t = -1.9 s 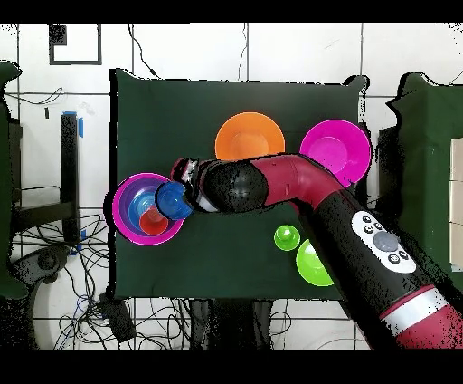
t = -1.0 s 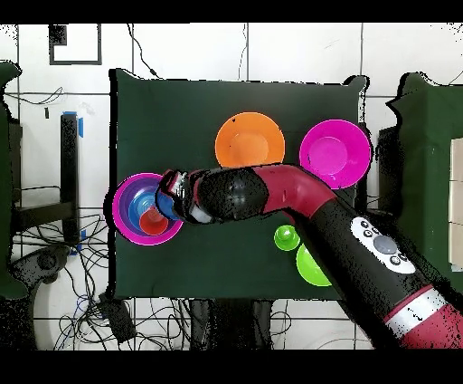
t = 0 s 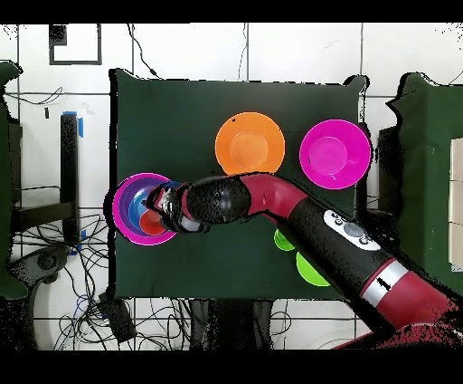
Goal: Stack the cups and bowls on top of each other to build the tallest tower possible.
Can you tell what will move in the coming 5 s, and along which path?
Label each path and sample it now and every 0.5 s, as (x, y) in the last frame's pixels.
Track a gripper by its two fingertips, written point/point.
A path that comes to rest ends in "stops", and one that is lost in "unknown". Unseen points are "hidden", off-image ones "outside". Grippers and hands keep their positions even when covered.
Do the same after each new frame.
blue cup: (172, 199) (176, 201) (177, 203) (177, 203) (175, 204) (170, 207) (172, 204) (200, 182) (213, 180) (206, 198) (187, 218)
red cup: (153, 220) (153, 220) (153, 220) (153, 220) (153, 220) (141, 220) stops
gripper: (150, 203)/(164, 209) (152, 198)/(165, 204) (153, 193)/(166, 199) (153, 192)/(166, 198) (156, 196)/(159, 197) (158, 191)/(158, 191) (163, 187)/(163, 187) (188, 173)/(188, 173) (198, 175)/(198, 175) (188, 192)/(188, 192) (166, 210)/(166, 210)

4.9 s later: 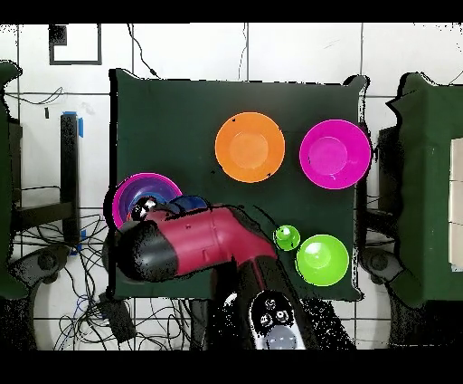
blue cup: (190, 214) (175, 232) (165, 240) (164, 224) (159, 213) (152, 211) (147, 211) (156, 211) (168, 213) (169, 221) (162, 227)
gripper: (170, 206)/(170, 206) (156, 223)/(156, 223) (150, 228)/(150, 228) (149, 208)/(149, 208) (148, 195)/(148, 195) (135, 195)/(135, 195) (133, 195)/(133, 195) (146, 194)/(146, 194) (159, 195)/(159, 195) (160, 204)/(160, 204) (151, 212)/(151, 212)

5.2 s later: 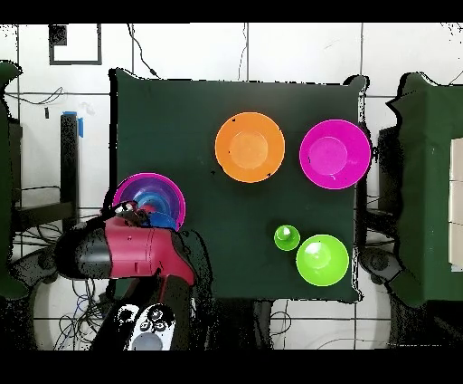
blue cup: (160, 229) (153, 236) (151, 239) (152, 238) (170, 232) (181, 225) (175, 225) (165, 227) (163, 228) (169, 226) (173, 221)
gripper: (147, 214)/(147, 214) (143, 221)/(143, 221) (137, 222)/(137, 222) (143, 222)/(143, 222) (166, 214)/(166, 214) (178, 206)/(178, 206) (169, 207)/(169, 207) (154, 213)/(154, 213) (155, 212)/(155, 212) (163, 209)/(163, 209) (164, 204)/(164, 204)

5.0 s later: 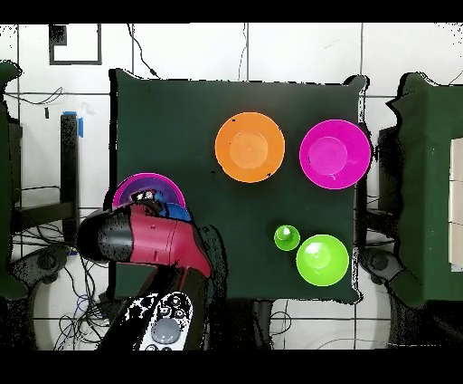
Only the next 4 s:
blue cup: (174, 220) (165, 217) (154, 218) (148, 218) (146, 219) (147, 219) (153, 222) (157, 226) (162, 227)
gripper: (164, 204)/(164, 204) (157, 200)/(157, 200) (141, 200)/(141, 200) (134, 201)/(134, 201) (134, 201)/(134, 201) (136, 203)/(136, 203) (141, 209)/(141, 209) (148, 213)/(148, 213) (154, 213)/(154, 213)

